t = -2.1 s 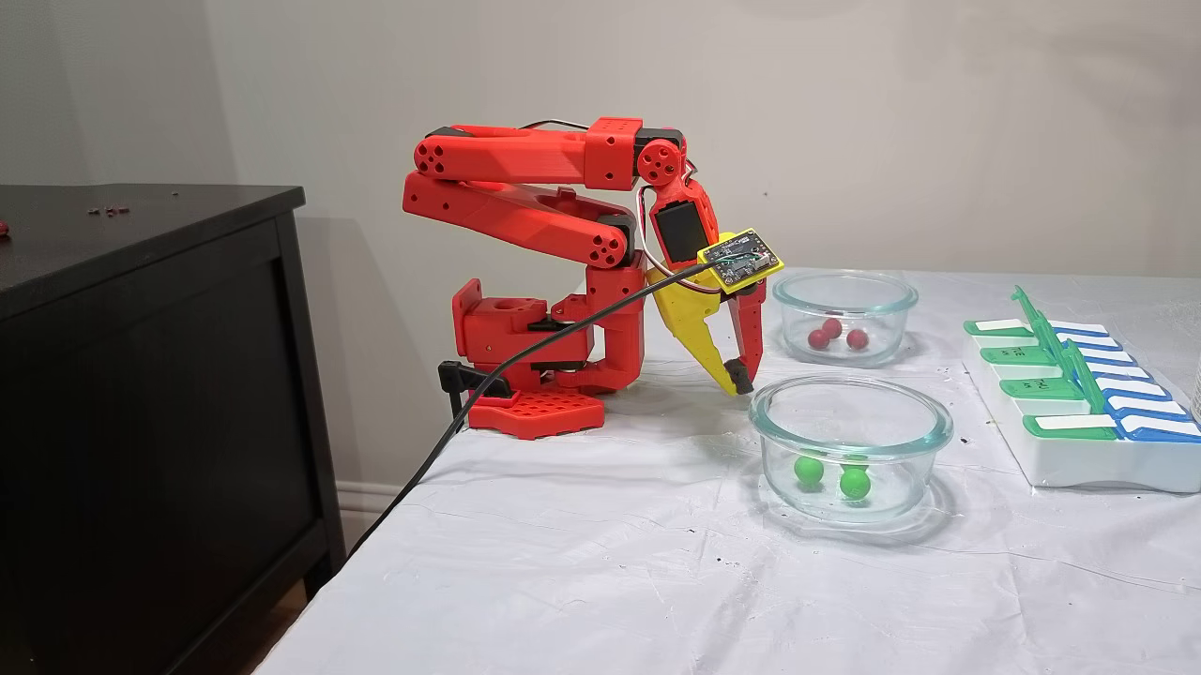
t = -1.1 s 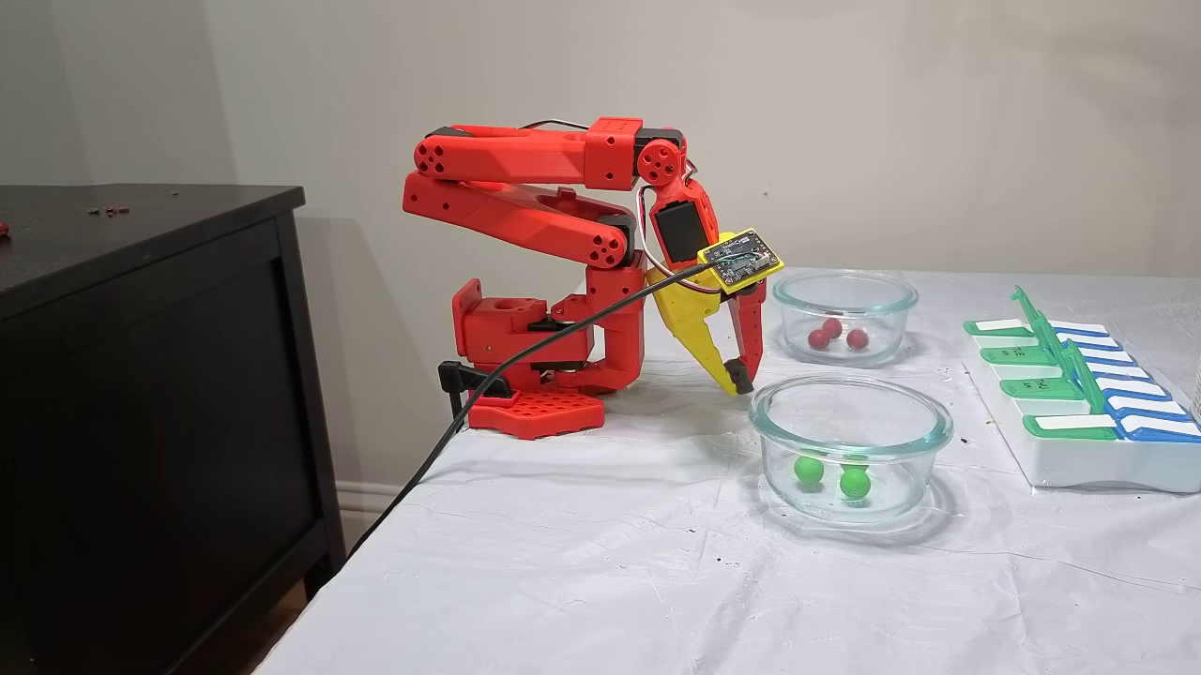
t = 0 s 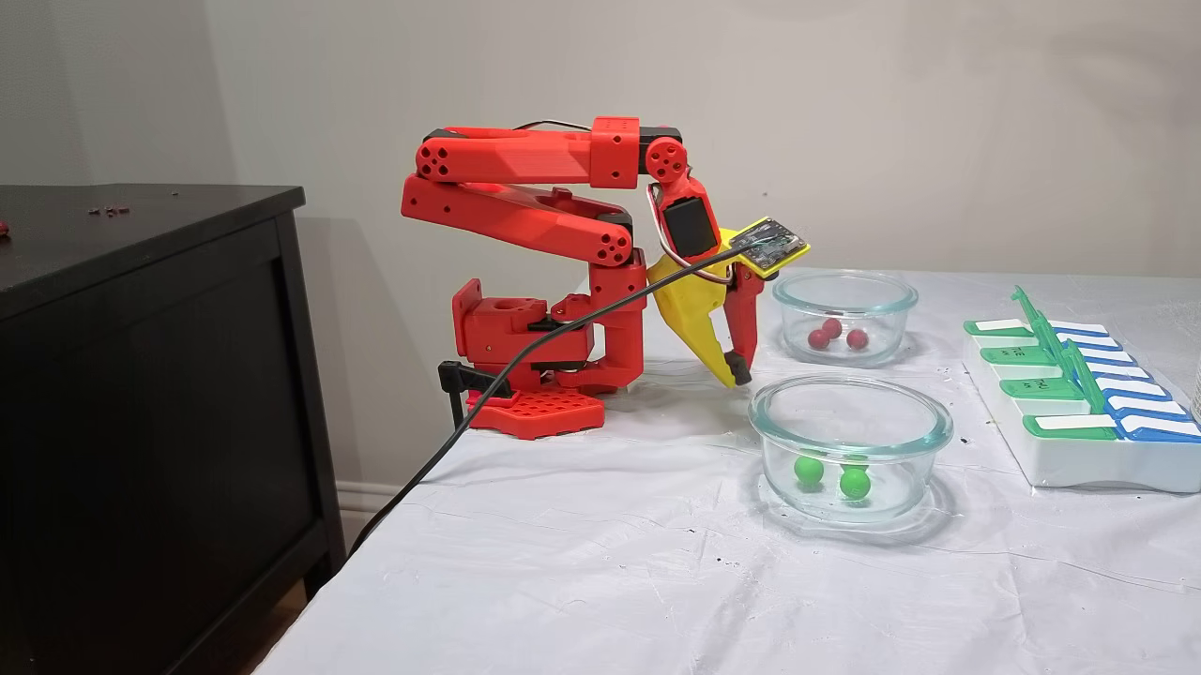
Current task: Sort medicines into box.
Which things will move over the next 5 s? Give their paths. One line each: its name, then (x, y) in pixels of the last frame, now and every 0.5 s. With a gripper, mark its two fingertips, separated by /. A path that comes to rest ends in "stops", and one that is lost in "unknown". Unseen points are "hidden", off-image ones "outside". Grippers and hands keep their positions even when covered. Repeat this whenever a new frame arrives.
yellow and red gripper: (732, 386)/(745, 381) (739, 367)/(751, 360) (813, 210)/(822, 201) (814, 239)/(826, 232) (816, 268)/(830, 264) (813, 280)/(832, 274) (813, 286)/(835, 280) (816, 301)/(839, 295) (819, 314)/(844, 307) (813, 326)/(842, 320) (811, 333)/(837, 329)

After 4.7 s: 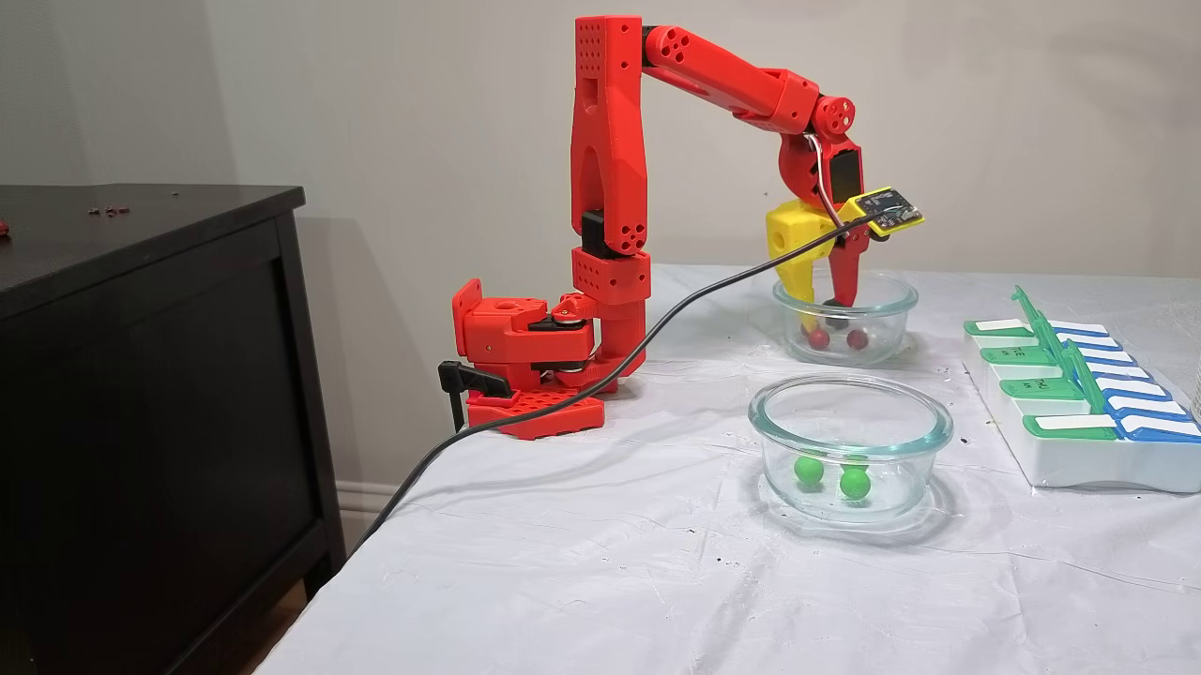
red ball: (831, 328) (829, 326) (820, 326) (811, 326) (801, 327) (799, 328) (801, 329) (801, 331) (801, 332) (801, 333) (809, 314)
red ball: (858, 339) (858, 339) (845, 336) (832, 332) (818, 331) (815, 336) (830, 343) (839, 345) stops
yellow and red gripper: (809, 332)/(839, 328) (813, 334)/(835, 330) (805, 329)/(829, 326) (798, 324)/(824, 323) (791, 321)/(816, 320) (795, 318)/(813, 314) (804, 311)/(816, 307) (803, 315)/(816, 312) (797, 328)/(813, 325) (793, 338)/(810, 333) (800, 324)/(817, 319)

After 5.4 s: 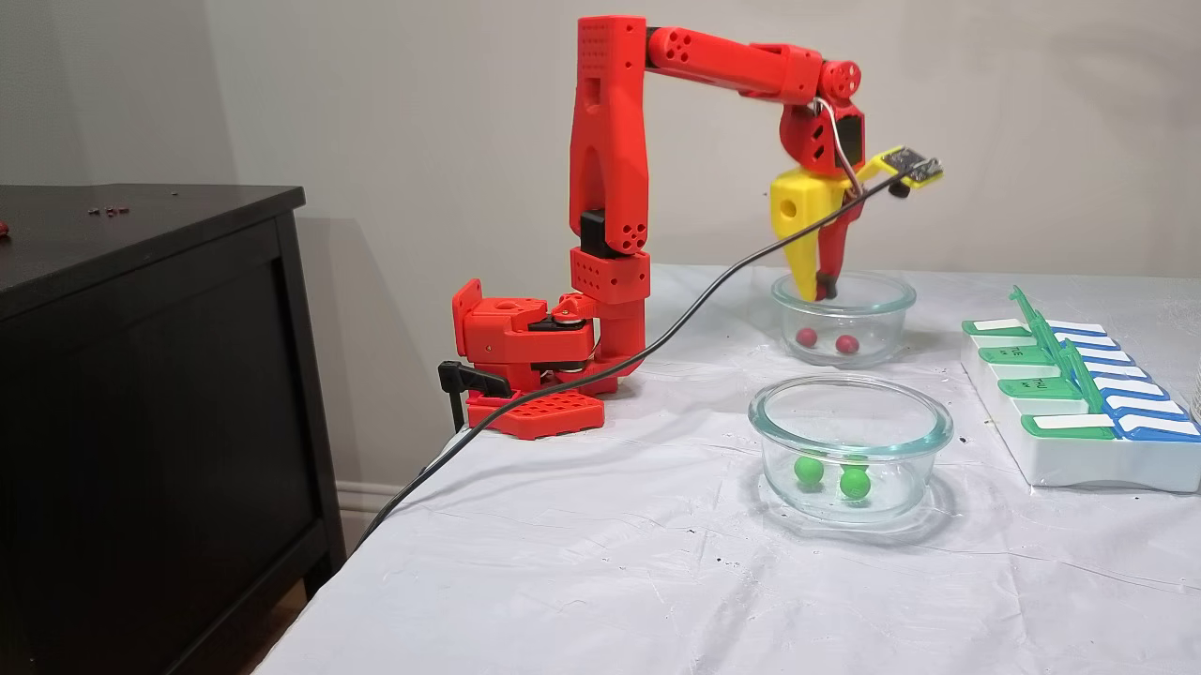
red ball: (818, 287) (892, 266) (960, 271) (995, 310) (999, 331) hidden hidden hidden hidden hidden hidden
red ball: (846, 345) (844, 345) (843, 345) (843, 345) (843, 345) (843, 345) (843, 345) (843, 345) (843, 345) (837, 345) (817, 343)
yellow and red gripper: (811, 302)/(828, 296) (882, 281)/(905, 272) (949, 288)/(975, 274) (987, 328)/(1013, 312) (991, 348)/(1019, 334) (993, 349)/(1025, 328) (951, 307)/(969, 295) (880, 288)/(895, 280) (817, 287)/(833, 282) (803, 323)/(821, 317) (795, 342)/(811, 334)

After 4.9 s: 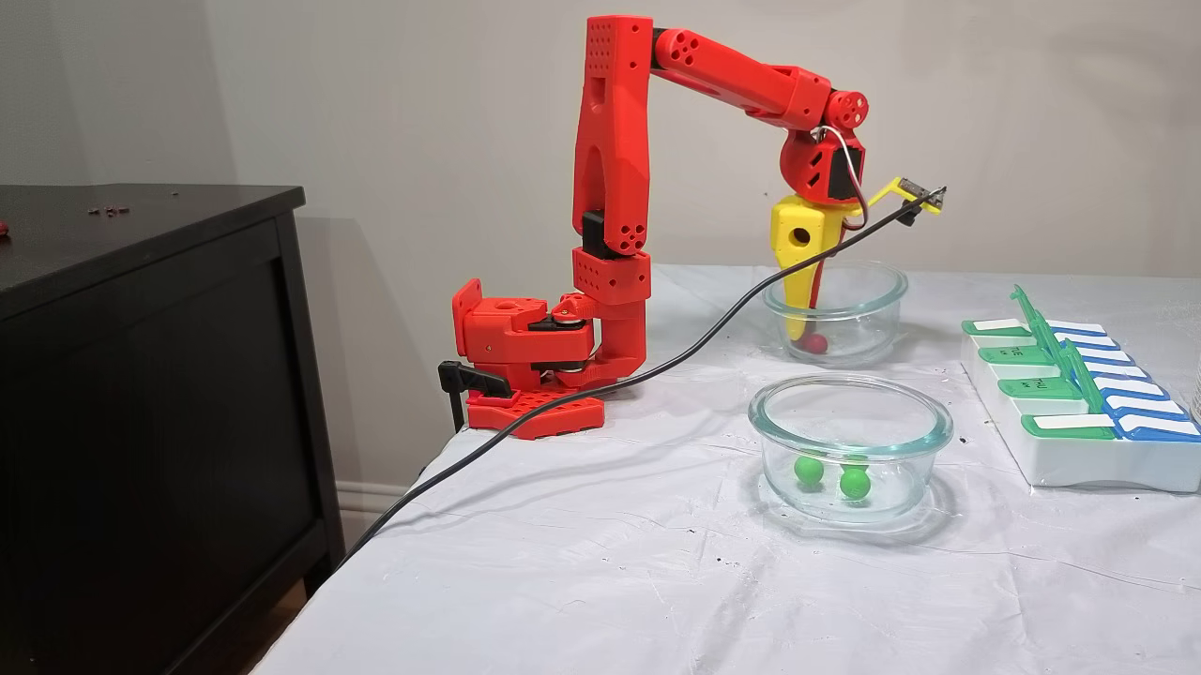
red ball: (803, 337) (807, 337) (845, 309) (884, 281) (961, 290) (1021, 345) hidden hidden hidden hidden hidden
red ball: (816, 343) (818, 343) (841, 341) (864, 338) (875, 336) (878, 337) (878, 337) (878, 337) (878, 337) (878, 337) (868, 330)
yellow and red gripper: (794, 341)/(811, 334) (801, 347)/(814, 337) (840, 322)/(856, 312) (878, 297)/(897, 287) (957, 308)/(980, 296) (1015, 364)/(1036, 352) (1023, 379)/(1049, 358) (995, 315)/(1008, 306) (878, 284)/(890, 278) (854, 319)/(868, 310) (853, 334)/(870, 323)

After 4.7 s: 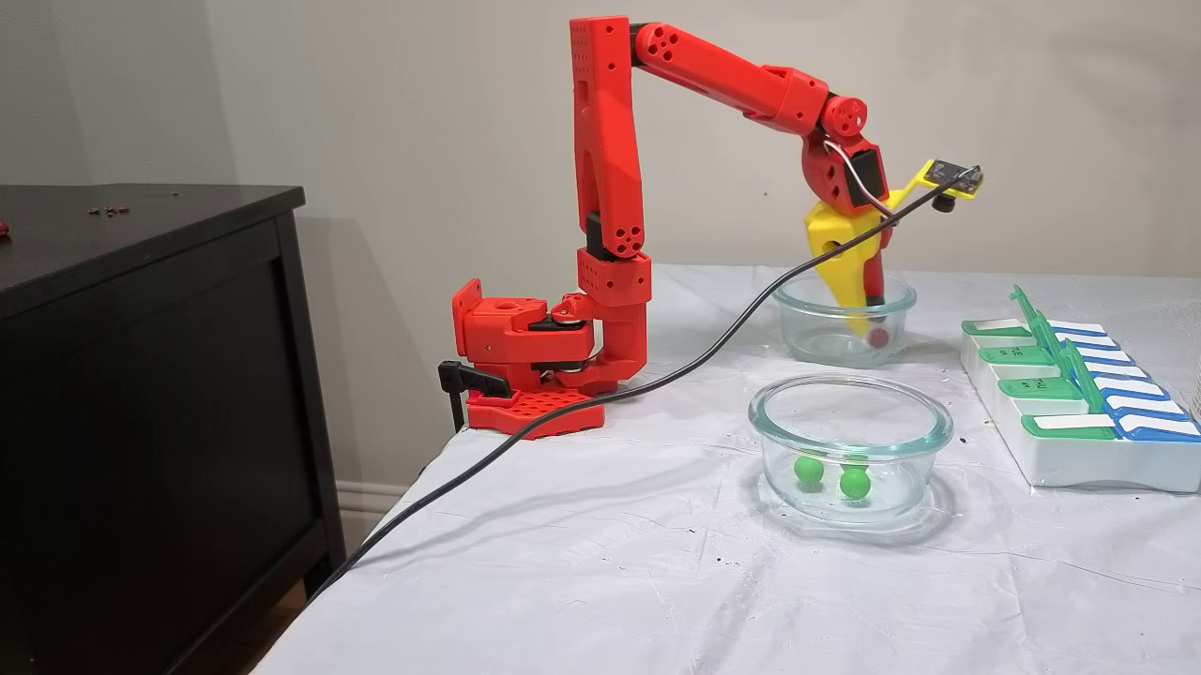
red ball: (878, 337) (862, 325) (845, 312) (862, 315) (929, 343) (996, 371) (1041, 389) (1053, 392) (1060, 394) hidden hidden
yellow and red gripper: (861, 337)/(878, 326) (848, 331)/(865, 320) (834, 325)/(852, 315) (852, 332)/(872, 321) (917, 359)/(942, 347) (982, 387)/(1011, 373) (1026, 405)/(1058, 389) (1038, 408)/(1070, 391) (1018, 409)/(1048, 393) (949, 405)/(974, 396) (880, 401)/(900, 398)

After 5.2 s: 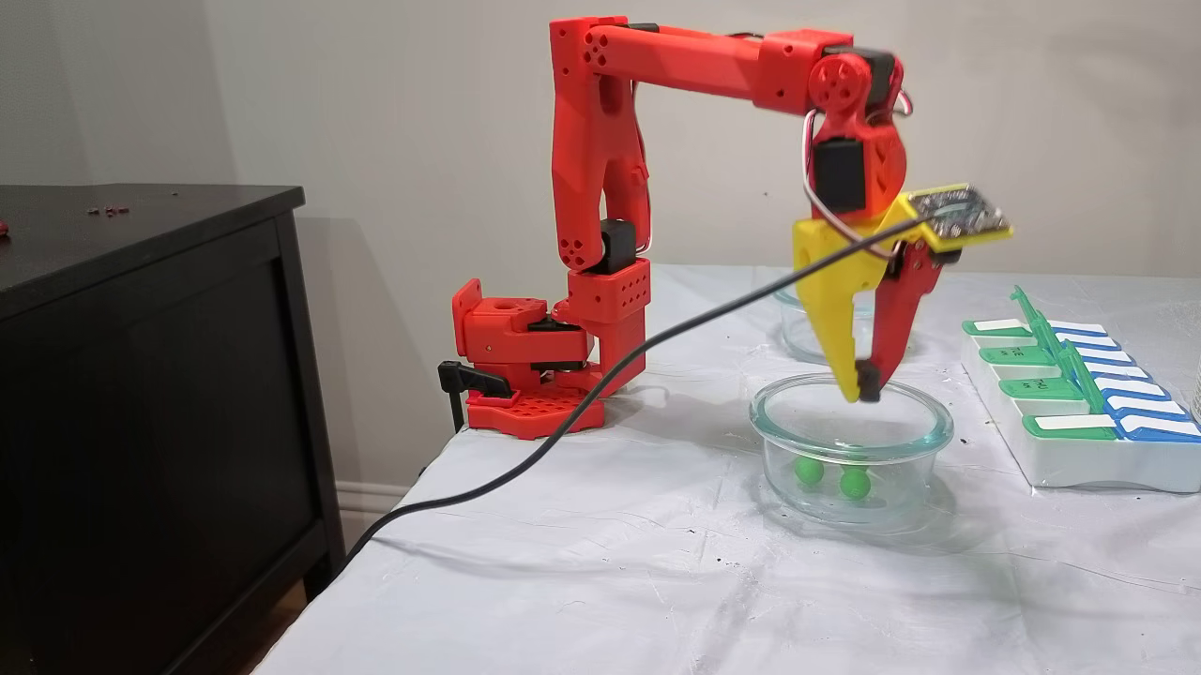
green ball: (854, 465) (854, 465) (854, 465) (854, 465) (854, 465) (862, 450) (903, 373) (945, 296) (978, 240) (975, 275) (965, 315)
yellow and red gripper: (852, 399)/(871, 399) (836, 424)/(894, 420) (836, 440)/(900, 434) (834, 453)/(895, 447) (830, 466)/(888, 460) (837, 462)/(890, 454) (885, 388)/(929, 373) (934, 314)/(967, 292) (972, 261)/(998, 233) (969, 295)/(993, 269) (955, 334)/(981, 309)

